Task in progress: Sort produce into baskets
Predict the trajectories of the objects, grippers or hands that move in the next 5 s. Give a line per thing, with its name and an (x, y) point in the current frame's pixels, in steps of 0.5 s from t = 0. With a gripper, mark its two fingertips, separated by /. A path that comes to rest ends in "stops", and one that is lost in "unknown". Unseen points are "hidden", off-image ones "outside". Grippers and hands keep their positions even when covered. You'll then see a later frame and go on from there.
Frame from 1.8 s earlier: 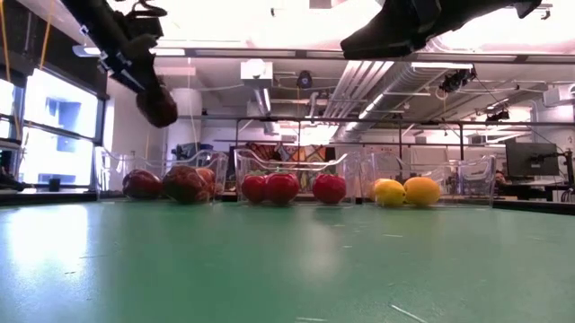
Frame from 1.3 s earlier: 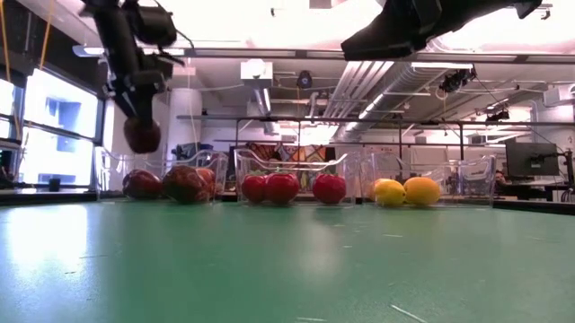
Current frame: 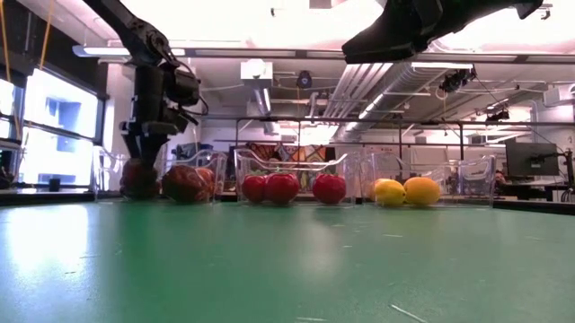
robot's left gripper: (138, 167)/(147, 170) (139, 166)/(147, 170) (143, 168)/(149, 170) (141, 166)/(147, 170) (141, 163)/(146, 169) (143, 161)/(145, 168) (145, 160)/(148, 169) (149, 152)/(150, 163) (180, 128)/(188, 134) (220, 88)/(224, 88) (224, 75)/(227, 73)
robot's right gripper: (343, 51)/(346, 60) (344, 52)/(346, 61) (344, 53)/(347, 62) (344, 53)/(347, 62) (344, 53)/(347, 62) (344, 53)/(347, 63) (344, 53)/(347, 63) (345, 54)/(348, 64) (337, 101)/(338, 101) (333, 108)/(333, 108) (360, 107)/(360, 107)

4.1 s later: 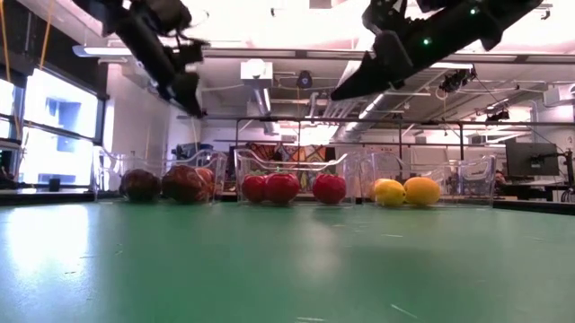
robot's left gripper: (191, 118)/(199, 122) (224, 82)/(228, 81) (224, 72)/(225, 71) (217, 80)/(217, 80) (207, 77)/(207, 77) (186, 73)/(186, 73) (176, 72)/(176, 72) (151, 73)/(151, 73) (151, 78)/(151, 78) (155, 89)/(155, 89) (156, 93)/(156, 93)
robot's right gripper: (332, 98)/(333, 98) (338, 113)/(338, 113) (367, 109)/(367, 109) (397, 114)/(397, 114) (411, 117)/(411, 117) (415, 115)/(415, 115) (418, 119)/(418, 119) (425, 112)/(425, 112) (428, 103)/(428, 103) (431, 117)/(431, 117) (434, 130)/(434, 130)

